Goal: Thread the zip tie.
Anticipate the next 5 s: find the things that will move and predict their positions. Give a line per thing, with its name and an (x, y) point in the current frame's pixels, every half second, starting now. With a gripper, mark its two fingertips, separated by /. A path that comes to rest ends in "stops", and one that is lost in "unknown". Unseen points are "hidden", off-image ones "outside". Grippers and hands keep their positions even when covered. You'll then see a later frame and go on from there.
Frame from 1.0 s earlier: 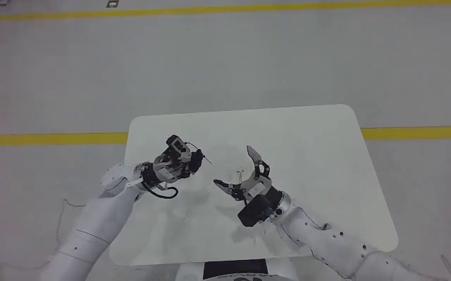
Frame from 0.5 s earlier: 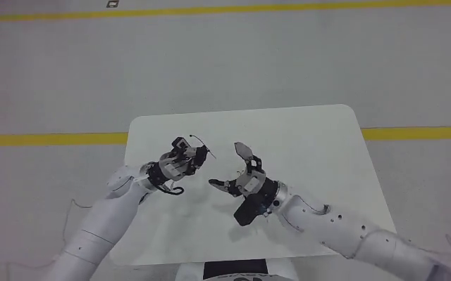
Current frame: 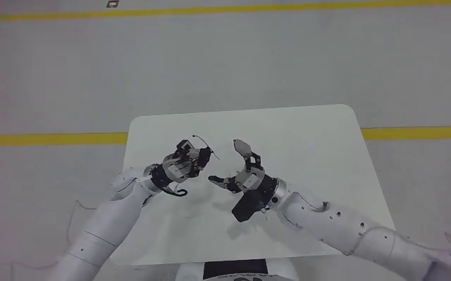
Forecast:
black zip tie: (207, 145) (207, 146) (207, 146) (207, 146) (208, 146) (210, 149) (212, 151) (214, 153) (215, 154) stops
robot's right gripper: (209, 181)/(237, 139) (210, 174)/(230, 142) (212, 166)/(221, 151) (213, 162)/(219, 152) (215, 157)/(216, 157) (217, 156)/(217, 156) (218, 157)/(218, 157) (220, 157)/(221, 156) (221, 158)/(221, 157) (220, 160)/(220, 159) (218, 162)/(218, 162)

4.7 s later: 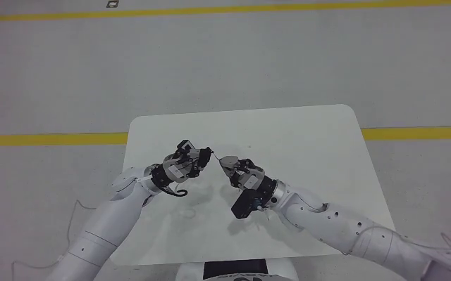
black zip tie: (215, 156) (214, 158) (214, 160) (213, 161) (212, 162) stops
robot's right gripper: (219, 160)/(220, 160) (217, 164)/(217, 163) (215, 166)/(216, 165) (213, 169)/(214, 168) (212, 171)/(213, 170) (210, 175)/(210, 174) (207, 178)/(208, 178) (205, 182)/(205, 182) (214, 174)/(214, 173) (240, 157)/(240, 157) (234, 172)/(254, 143)

